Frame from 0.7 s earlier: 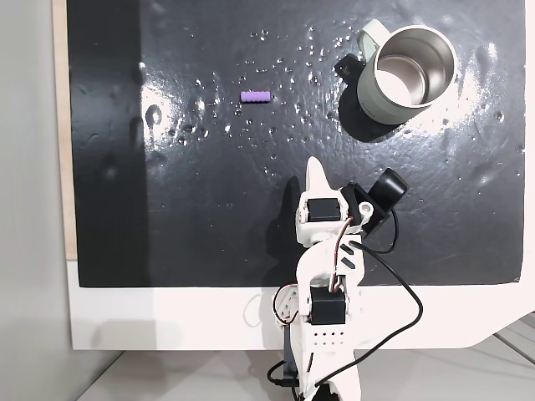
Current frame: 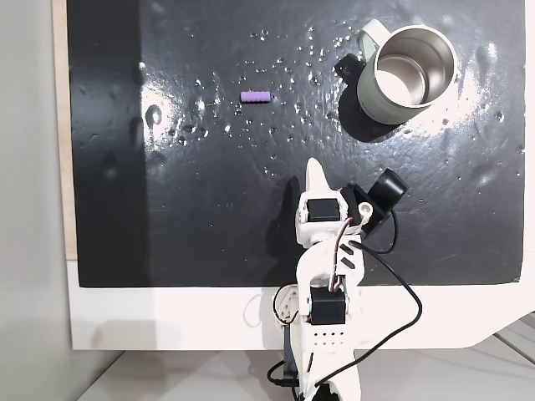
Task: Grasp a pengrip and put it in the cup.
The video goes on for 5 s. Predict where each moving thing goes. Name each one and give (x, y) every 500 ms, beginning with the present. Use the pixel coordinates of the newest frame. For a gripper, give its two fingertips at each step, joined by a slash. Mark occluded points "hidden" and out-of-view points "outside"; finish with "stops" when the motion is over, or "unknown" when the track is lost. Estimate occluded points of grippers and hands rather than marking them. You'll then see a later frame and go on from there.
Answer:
gripper: (319, 165)/(319, 165) (307, 161)/(307, 159) (290, 135)/(291, 90) (261, 122)/(258, 74) (266, 112)/(264, 70) (267, 105)/(266, 67) (266, 104)/(264, 68) (257, 104)/(255, 82) (254, 104)/(254, 103) (242, 78)/(242, 77) (320, 65)/(320, 63)

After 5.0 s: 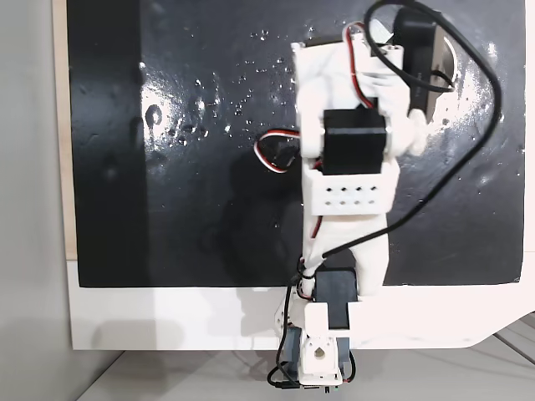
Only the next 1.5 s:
gripper: (320, 65)/(320, 63) (413, 71)/(413, 69) (419, 52)/(419, 50) (418, 54)/outside

